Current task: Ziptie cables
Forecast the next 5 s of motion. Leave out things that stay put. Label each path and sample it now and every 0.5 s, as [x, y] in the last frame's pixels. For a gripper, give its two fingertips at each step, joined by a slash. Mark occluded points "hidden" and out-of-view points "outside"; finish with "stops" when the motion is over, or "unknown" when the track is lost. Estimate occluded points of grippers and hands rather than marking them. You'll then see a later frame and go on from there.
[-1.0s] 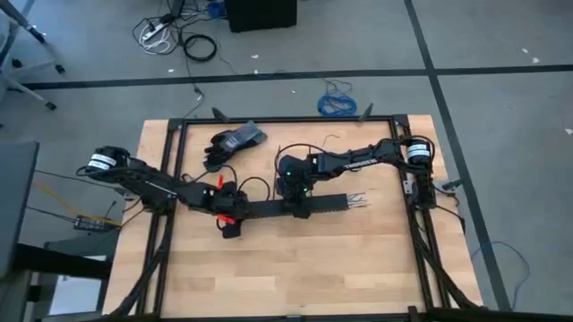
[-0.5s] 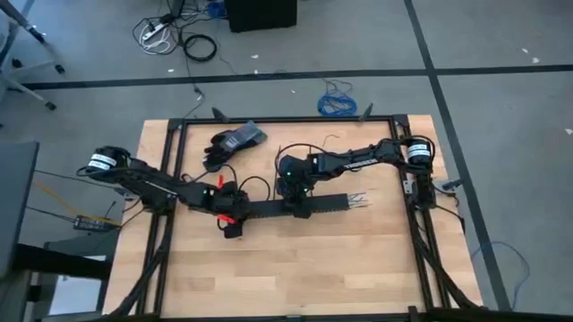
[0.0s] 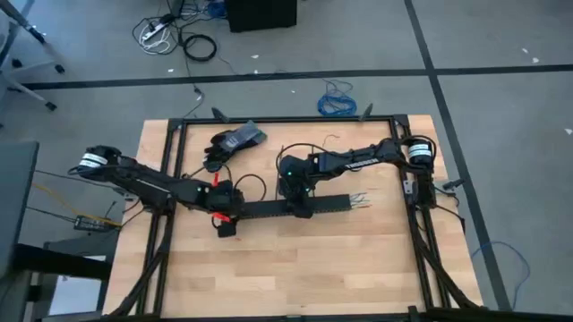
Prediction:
black slotted cable duct with wires: [295, 207] [296, 200] [297, 193] stops
left gripper: [252, 216]/[252, 205] [246, 213]/[246, 199] [241, 210]/[241, 193] [243, 200]/[249, 179] [237, 180]/[237, 158] [224, 166]/[221, 145] [209, 156]/[206, 136] [202, 147]/[200, 140] [194, 146]/[193, 144] [197, 151]/[196, 149] [209, 158]/[209, 156]
right gripper: [294, 211]/[293, 199] [294, 204]/[294, 191] [294, 197]/[294, 182] [300, 185]/[304, 166] [315, 182]/[325, 160] [320, 175]/[327, 155] [318, 165]/[320, 148] [343, 161]/[344, 153] [363, 162]/[363, 160] [368, 166]/[368, 164] [362, 173]/[362, 172]

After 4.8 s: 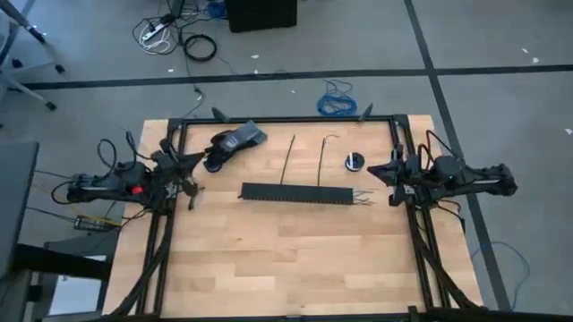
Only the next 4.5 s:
left gripper: [205, 155]/[204, 153] [214, 162]/[213, 160] [218, 175]/[218, 174] [222, 189]/[222, 187] [225, 197]/[225, 195] stops
right gripper: [366, 170]/[366, 168] [358, 177]/[358, 175] [357, 180]/[357, 178] stops

